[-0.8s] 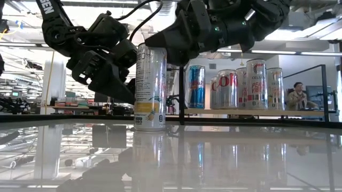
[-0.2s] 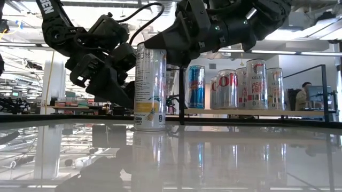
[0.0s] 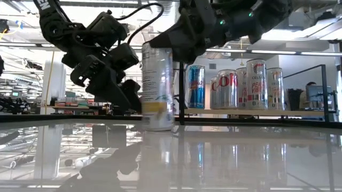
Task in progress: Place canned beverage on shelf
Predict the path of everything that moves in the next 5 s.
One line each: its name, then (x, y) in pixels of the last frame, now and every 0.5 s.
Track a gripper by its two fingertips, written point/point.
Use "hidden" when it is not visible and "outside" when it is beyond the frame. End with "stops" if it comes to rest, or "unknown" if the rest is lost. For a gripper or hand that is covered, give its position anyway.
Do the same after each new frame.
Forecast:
white and yellow Celsius can: (158, 86) (243, 40) (296, 67) (299, 76) (300, 83) (299, 83) (296, 83) stops
robot's left gripper: (145, 112)/(131, 108) (145, 102)/(133, 100) (146, 102)/(135, 100) (147, 101)/(138, 98) (147, 101)/(138, 98) (147, 101)/(138, 98) (147, 101)/(136, 97) (145, 102)/(134, 99) (143, 105)/(132, 101) (140, 108)/(128, 104) (143, 105)/(132, 101)
robot's right gripper: (150, 43)/(152, 54) (226, 8)/(230, 19) (274, 41)/(285, 44) (279, 54)/(293, 53) (284, 60)/(300, 60) (285, 60)/(302, 61) (281, 61)/(298, 61) (280, 62)/(298, 63) (278, 63)/(297, 63) (277, 61)/(300, 60) (258, 33)/(273, 38)

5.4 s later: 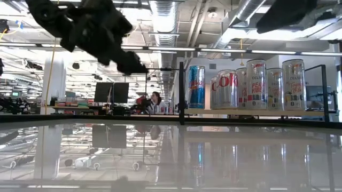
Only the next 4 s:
robot's left gripper: (148, 74)/(134, 62) (128, 47)/(119, 36) (111, 61)/(104, 49) (103, 59)/(95, 43) (95, 69)/(94, 62) (96, 72)/(94, 64) stops
robot's right gripper: (255, 28)/(257, 33) (234, 53)/(234, 54) (244, 64)/(244, 65) (253, 66)/(253, 67) (263, 66)/(262, 67) (263, 68)/(263, 70) stops

